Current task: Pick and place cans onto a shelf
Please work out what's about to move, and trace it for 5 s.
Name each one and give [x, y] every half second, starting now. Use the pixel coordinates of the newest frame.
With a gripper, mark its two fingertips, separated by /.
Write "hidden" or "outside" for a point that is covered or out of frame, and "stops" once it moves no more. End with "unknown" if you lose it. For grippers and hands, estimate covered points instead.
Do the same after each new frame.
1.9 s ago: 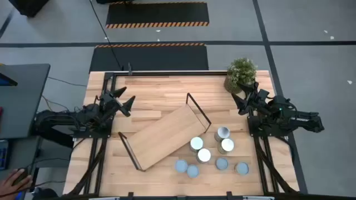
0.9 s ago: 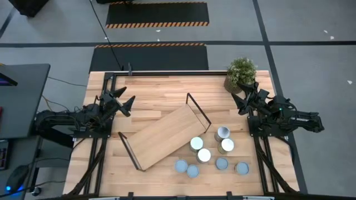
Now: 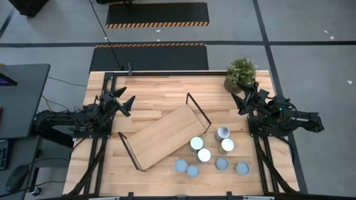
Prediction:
robot's left gripper: [127, 88]/[135, 96] [127, 88]/[135, 96] [128, 88]/[134, 95] [128, 89]/[134, 95] [135, 96]/[138, 105] [144, 106]/[144, 119] [156, 115]/[156, 129] [172, 121]/[172, 136] [184, 125]/[184, 140] [186, 130]/[184, 144] [194, 134]/[190, 148]
robot's right gripper: [231, 93]/[236, 82] [231, 93]/[236, 82] [231, 93]/[236, 82] [231, 93]/[236, 82] [231, 93]/[236, 82] [231, 93]/[236, 82] [235, 91]/[239, 80] [227, 99]/[231, 87] stops

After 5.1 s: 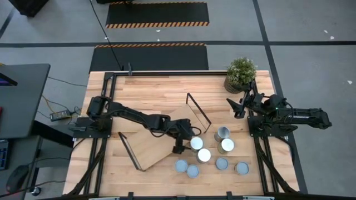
green-labelled can: [196, 144] [196, 145] [195, 145] [196, 144] [191, 132] [187, 120] [183, 111] [184, 112] stops
robot's left gripper: [195, 134]/[191, 149] [199, 137]/[195, 151] [199, 140]/[196, 152] [200, 138]/[197, 150] [193, 120]/[191, 133] [186, 104]/[185, 116] stops

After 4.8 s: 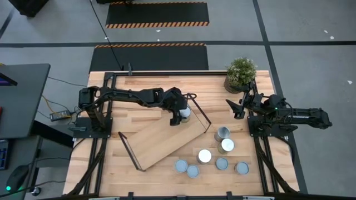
robot's left gripper: [186, 106]/[186, 118] [187, 106]/[187, 119] [187, 105]/[186, 118] [188, 104]/[187, 117] [188, 104]/[188, 117] [188, 111]/[187, 125] [186, 124]/[187, 136] [180, 128]/[181, 138] [184, 125]/[185, 134] [182, 119]/[183, 127] [188, 122]/[189, 130]
robot's right gripper: [226, 99]/[230, 86] [226, 99]/[230, 86] [226, 99]/[230, 86] [226, 99]/[230, 86] [226, 99]/[230, 86] [225, 100]/[230, 86] [221, 103]/[224, 89] [218, 103]/[222, 89] stops

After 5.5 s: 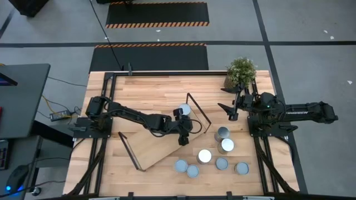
robot's left gripper: [190, 121]/[191, 128] [189, 117]/[191, 124] [193, 128]/[194, 136] [195, 136]/[195, 148] [200, 135]/[200, 150] [199, 137]/[198, 153] [204, 145]/[202, 160] [203, 147]/[199, 161] [200, 147]/[197, 160] [207, 151]/[201, 164] [208, 151]/[202, 164]

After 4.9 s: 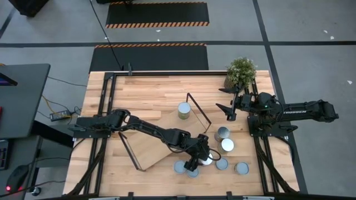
silver-topped can: [205, 158] [205, 158] [205, 159] [205, 158] [201, 151] [194, 138] [192, 131] [192, 127] [191, 125] [190, 123] [190, 121]
robot's left gripper: [208, 151]/[202, 164] [208, 151]/[203, 164] [209, 153]/[204, 166] [209, 153]/[204, 165] [206, 141]/[201, 154] [195, 131]/[192, 143] [192, 123]/[191, 135] [192, 118]/[192, 133] [193, 118]/[192, 133] [195, 114]/[193, 128] [196, 113]/[195, 128]

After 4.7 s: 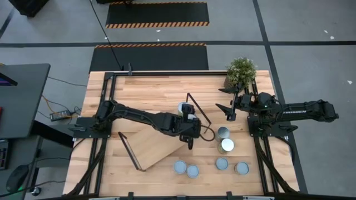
robot's left gripper: [194, 111]/[193, 126] [197, 118]/[196, 133] [185, 121]/[184, 134] [178, 120]/[177, 131] [175, 116]/[176, 126] [168, 110]/[168, 120] [158, 106]/[160, 116] [150, 104]/[152, 115] [151, 109]/[152, 120] stops
robot's right gripper: [215, 103]/[219, 89] [214, 105]/[217, 91] [210, 113]/[211, 99] [209, 109]/[212, 95] [212, 112]/[216, 99] [216, 119]/[223, 110] [215, 129]/[224, 122] [215, 132]/[226, 126] [216, 136]/[227, 131] stops

